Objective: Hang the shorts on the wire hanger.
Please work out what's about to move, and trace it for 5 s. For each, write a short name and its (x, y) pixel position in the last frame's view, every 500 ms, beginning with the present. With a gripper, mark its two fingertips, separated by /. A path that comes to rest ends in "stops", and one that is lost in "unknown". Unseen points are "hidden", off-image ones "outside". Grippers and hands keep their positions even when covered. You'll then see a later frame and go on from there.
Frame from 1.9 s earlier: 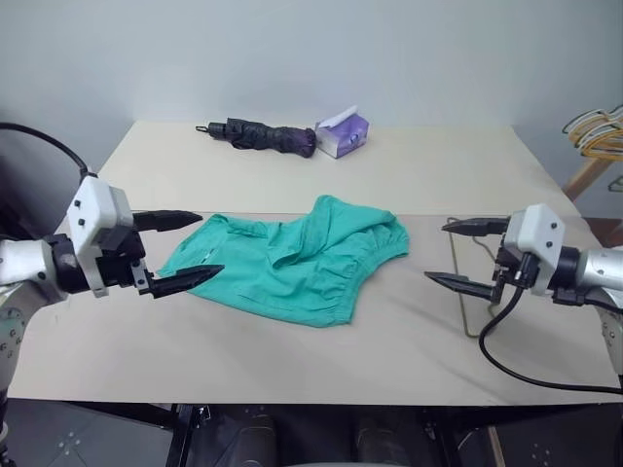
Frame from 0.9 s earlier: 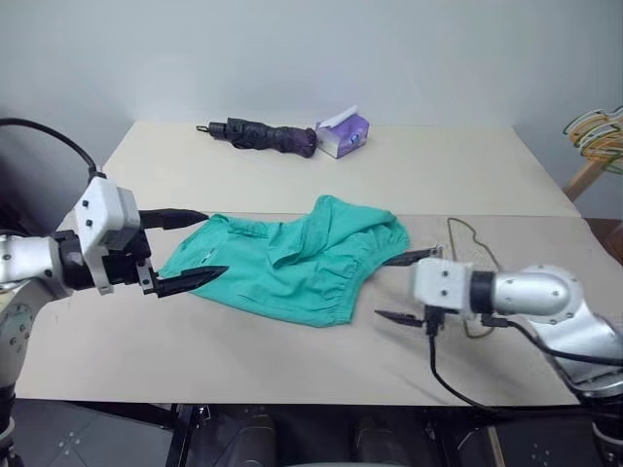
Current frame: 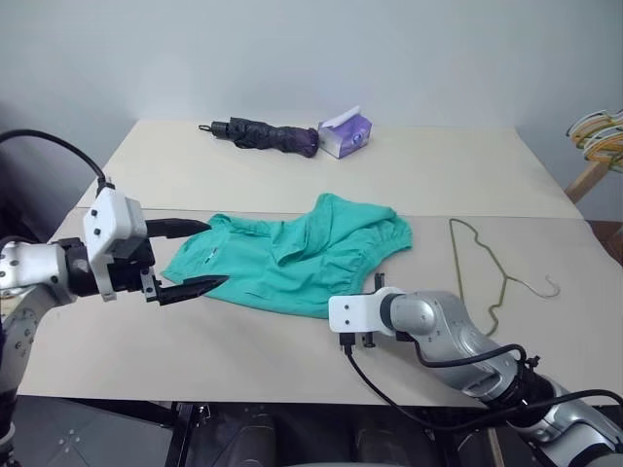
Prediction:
teal shorts: (299, 258) (301, 257) (303, 256) (306, 253) (309, 276) (321, 228) (304, 94) (315, 163) (301, 233) (297, 274) (302, 295)
olive green wire hanger: (488, 277) (488, 277) (488, 277) (488, 277) (480, 275) (479, 273) (480, 270) (463, 263) (450, 264) (452, 264) (463, 267)
left gripper: (212, 227)/(230, 277) (208, 247)/(218, 289) (205, 267)/(207, 300) (207, 282)/(205, 298) (208, 307)/(208, 312) (224, 200)/(225, 204) (188, 38)/(189, 43) (228, 160)/(228, 166) (213, 295)/(213, 302) (207, 369)/(207, 379) (207, 373)/(200, 417)
right gripper: (349, 311)/(349, 317) (360, 302)/(360, 307) (372, 292)/(372, 298) (380, 286)/(380, 291) (388, 301)/(388, 308) (396, 207)/(396, 213) (411, 57)/(411, 63) (415, 147)/(415, 153) (395, 243)/(396, 250) (390, 294)/(393, 303) (400, 314)/(404, 343)

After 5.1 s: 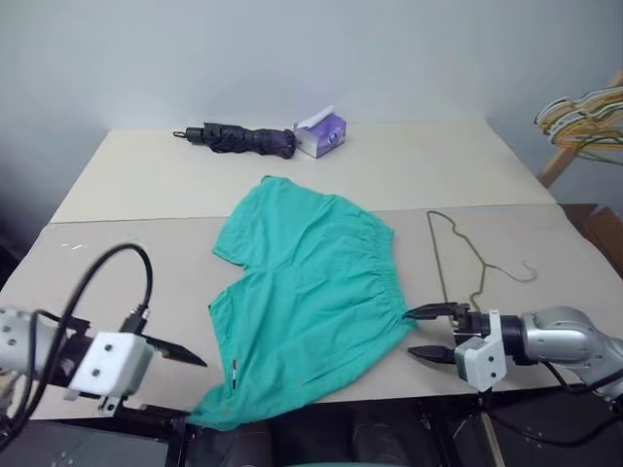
teal shorts: (304, 297) (309, 299) (301, 301) (302, 301) (299, 301) (284, 306) (272, 315) (268, 316) (272, 315) (279, 313) (286, 311)
olive green wire hanger: (465, 268) (473, 269) (463, 265) (470, 252) (471, 192) (393, 166) (373, 178) (366, 179) (357, 185) (354, 203) (351, 220)
left gripper: (207, 366)/(198, 420) (240, 221)/(247, 275) (285, 223)/(292, 272) (282, 216)/(290, 264) (281, 179)/(296, 222) (287, 171)/(300, 202) (307, 211)/(312, 230) (311, 225)/(312, 232) (303, 229)/(303, 233) (296, 234)/(296, 238) (289, 239)/(289, 243)
right gripper: (403, 315)/(407, 350) (468, 270)/(444, 306) (483, 280)/(461, 307) (479, 288)/(477, 292) (491, 234)/(489, 238) (449, 167)/(449, 172) (430, 173)/(430, 178) (423, 169)/(422, 177) (414, 185)/(412, 201) (403, 214)/(402, 224) (392, 242)/(391, 246)

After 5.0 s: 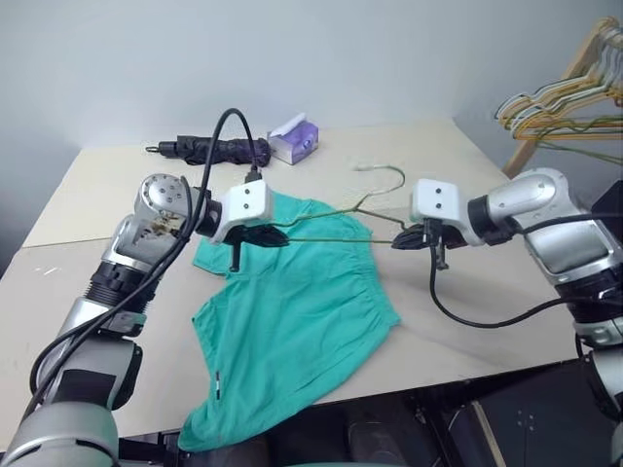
teal shorts: (286, 311) (290, 310) (295, 307) (300, 306) (302, 306) (306, 303) (311, 302) (313, 297) (300, 302) (288, 311) (282, 314)
olive green wire hanger: (351, 220) (398, 233) (456, 250) (461, 286) (448, 281) (429, 272) (416, 259) (411, 220) (358, 218) (343, 219) (337, 214)
left gripper: (289, 239)/(289, 243) (272, 223)/(272, 247) (249, 203)/(249, 252) (255, 214)/(254, 264) (256, 215)/(255, 265) (252, 217)/(251, 268) (252, 217)/(252, 268) (254, 202)/(257, 252) (270, 170)/(282, 214) (299, 209)/(291, 239) (286, 230)/(285, 233)
right gripper: (392, 242)/(391, 246) (425, 273)/(424, 277) (465, 310)/(464, 313) (462, 341)/(462, 343) (452, 337)/(452, 340) (439, 326)/(439, 329) (422, 306)/(422, 309) (436, 266)/(435, 269) (409, 242)/(408, 245) (398, 244)/(396, 247) (413, 233)/(405, 246)

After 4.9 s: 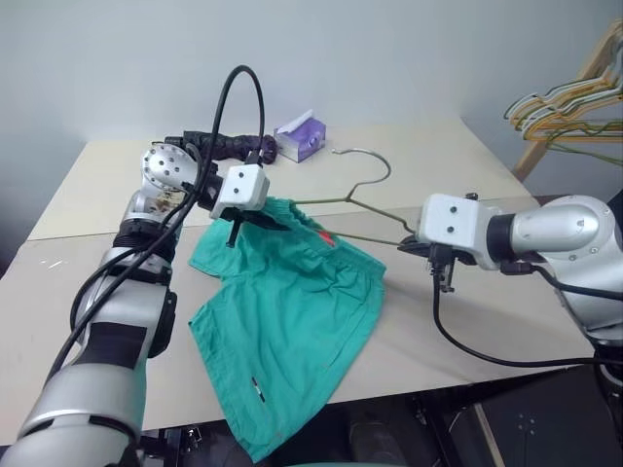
teal shorts: (281, 313) (282, 315) (280, 315) (279, 315) (285, 314) (287, 313) (287, 313) (284, 316) (286, 316) (299, 305) (317, 295)
olive green wire hanger: (342, 214) (318, 214) (315, 208) (312, 206) (302, 212) (281, 221) (274, 224) (273, 233) (266, 248) (281, 236) (305, 223)
left gripper: (290, 227)/(289, 230) (268, 242)/(267, 245) (266, 239)/(265, 242) (264, 239)/(263, 242) (257, 243)/(256, 246) (238, 248)/(237, 251) (229, 247)/(228, 250) (223, 255)/(222, 258) (207, 258)/(206, 261) (228, 252)/(227, 255) (253, 243)/(252, 246)
right gripper: (400, 242)/(397, 248) (466, 197)/(438, 239) (406, 247)/(381, 271) (366, 268)/(356, 277) (372, 264)/(372, 267) (379, 260)/(379, 264) (378, 261)/(378, 265) (376, 266)/(376, 269) (370, 267)/(370, 270) (396, 220)/(384, 240) (407, 186)/(389, 221)

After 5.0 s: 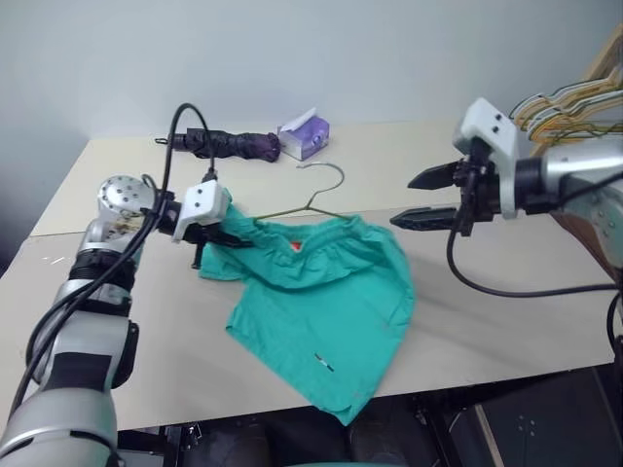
teal shorts: (317, 295) (321, 295) (324, 295) (330, 290) (337, 285) (409, 275) (504, 258) (559, 260) (594, 268) (601, 270) (602, 272)
olive green wire hanger: (305, 223) (313, 219) (321, 216) (348, 212) (403, 215) (510, 229) (618, 214) hidden hidden hidden hidden
left gripper: (253, 243)/(252, 246) (258, 241)/(257, 244) (263, 239)/(262, 242) (247, 173)/(257, 201) (250, 97)/(268, 145) (314, 94)/(333, 131) (317, 74)/(336, 115) (319, 83)/(337, 125) (320, 87)/(338, 131) stops
right gripper: (407, 186)/(389, 221) (391, 209)/(381, 230) (375, 232)/(373, 239) (389, 251)/(388, 256) (414, 271)/(414, 275) (486, 282)/(485, 286) (578, 251)/(576, 258) outside outside outside outside

